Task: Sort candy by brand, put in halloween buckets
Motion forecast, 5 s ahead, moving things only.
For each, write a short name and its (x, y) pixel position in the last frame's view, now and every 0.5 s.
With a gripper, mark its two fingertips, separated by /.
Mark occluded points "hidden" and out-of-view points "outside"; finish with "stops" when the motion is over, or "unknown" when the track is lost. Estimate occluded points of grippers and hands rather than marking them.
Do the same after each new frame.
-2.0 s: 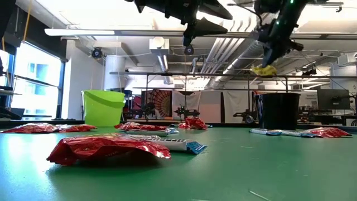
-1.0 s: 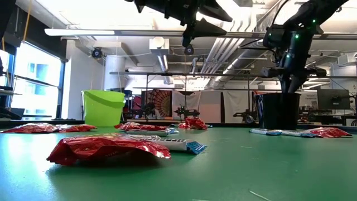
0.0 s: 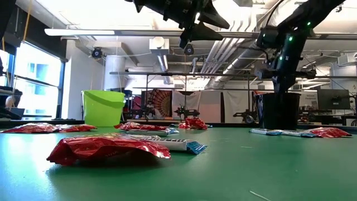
robot's left gripper: (222, 37)/(228, 28) (222, 37)/(228, 28) (218, 43)/(224, 35) (213, 51)/(215, 48) (197, 67)/(198, 66) (188, 75)/(188, 75) (189, 80)/(190, 79) (192, 92)/(194, 91) (197, 89)/(197, 88) (195, 94)/(195, 94) (188, 96)/(188, 96)
robot's right gripper: (277, 99)/(277, 99) (279, 105)/(282, 105) (264, 70)/(270, 71) (260, 44)/(261, 45) (248, 38)/(248, 38) (253, 21)/(253, 21) (272, 30)/(272, 30) (351, 54)/(351, 55) outside outside outside

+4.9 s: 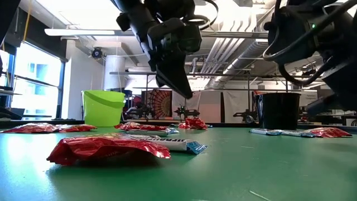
red Skittles packet: hidden hidden (303, 65) (242, 22) (226, 10) (223, 5) (214, 1) (186, 3) (158, 9) (130, 31) (113, 64)
robot's left gripper: (189, 97)/(189, 97) (190, 85)/(190, 85) (196, 30)/(196, 30) (204, 11)/(205, 5) outside outside outside outside (149, 1)/(149, 1) (123, 26)/(123, 26) (108, 61)/(108, 61)
robot's right gripper: outside outside (294, 55)/(294, 55) (237, 9)/(237, 9) outside outside outside outside/(231, 0) stops

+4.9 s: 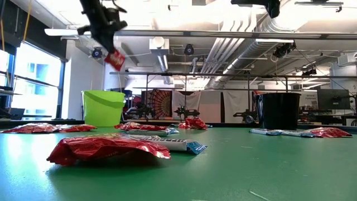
red Skittles packet: (115, 59) (107, 82) hidden hidden hidden hidden hidden hidden hidden hidden hidden
red Skittles packet: (31, 128) (31, 128) (31, 128) (31, 128) (31, 128) (31, 128) (31, 128) (31, 128) (29, 128) (26, 126) (35, 112)
robot's left gripper: (111, 53)/(112, 53) (105, 81)/(105, 81) (102, 95)/(102, 95) (106, 85)/(110, 85) (125, 51)/(127, 48) (115, 38)/(115, 34) (78, 38)/(78, 38) (52, 92)/(49, 91) (58, 120)/(48, 123) (52, 130)/(43, 133) (53, 122)/(53, 122)
robot's right gripper: outside/(232, 2) outside/(232, 4) outside/(233, 6) outside/(233, 6) outside/(235, 11) stops

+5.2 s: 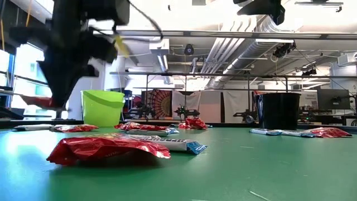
red Skittles packet: (42, 103) (83, 66) (94, 71) (90, 76) hidden hidden hidden hidden hidden hidden hidden
robot's left gripper: (63, 104)/(63, 104) (101, 66)/(101, 66) (108, 68)/(108, 68) (99, 74)/(99, 74) (106, 87)/(106, 87) (109, 92)/(109, 92) (115, 92)/(115, 92) (114, 99)/(115, 99) (126, 83)/(131, 83) (139, 49)/(144, 46) (140, 52)/(143, 47)
robot's right gripper: (234, 4)/(237, 14) (235, 5)/(237, 15) (233, 10)/(236, 20) (222, 24)/(226, 33) (218, 24)/(223, 33) (216, 24)/(221, 33) (213, 37)/(219, 43) (211, 51)/(217, 55) (193, 80)/(199, 84) (197, 112)/(202, 111) (196, 122)/(201, 119)

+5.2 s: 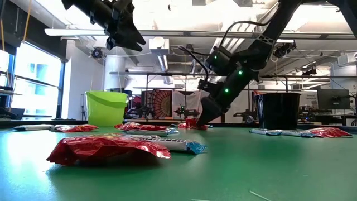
red Skittles packet: (196, 123) (185, 98) (175, 73) (168, 57) (166, 56) (160, 61) (134, 73) (110, 75) (106, 90) hidden hidden
robot's left gripper: (142, 50)/(145, 44) (144, 46)/(146, 40) (152, 31)/(150, 28) (160, 51)/(157, 49) (159, 56)/(157, 55) (152, 59)/(152, 59) (126, 67)/(126, 67) (104, 69)/(104, 69) (102, 85)/(102, 85) (110, 80)/(114, 80) (129, 55)/(134, 54)
robot's right gripper: (197, 126)/(202, 125) (197, 120)/(198, 120) (181, 78)/(181, 78) (174, 60)/(175, 60) (174, 58)/(174, 58) (175, 61)/(178, 70) (177, 66)/(181, 76) (178, 68)/(182, 77) (178, 68)/(182, 77) (180, 74)/(186, 82) (199, 99)/(207, 105)

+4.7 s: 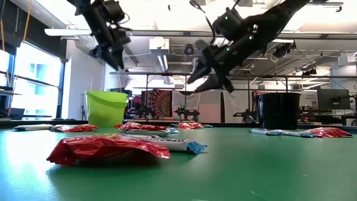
red Skittles packet: (190, 126) (190, 126) (190, 126) (186, 125) (178, 122) (173, 120) (174, 127) (174, 127) (174, 127) (171, 127) (168, 127)
robot's left gripper: (119, 69)/(123, 68) (132, 56)/(136, 53) (135, 51)/(139, 47) (137, 49)/(141, 46) (139, 47)/(142, 43) (146, 55)/(148, 52) (151, 80)/(153, 79) (154, 69)/(155, 67) (159, 58)/(160, 57) stops
robot's right gripper: (187, 84)/(194, 92) (203, 110)/(212, 116) (195, 122)/(204, 126) (194, 125)/(198, 127) (187, 117)/(187, 117) (179, 104)/(179, 104) (172, 99)/(172, 99) (183, 111)/(187, 114) (180, 116)/(183, 117) (183, 132)/(186, 132) (181, 130)/(181, 130)

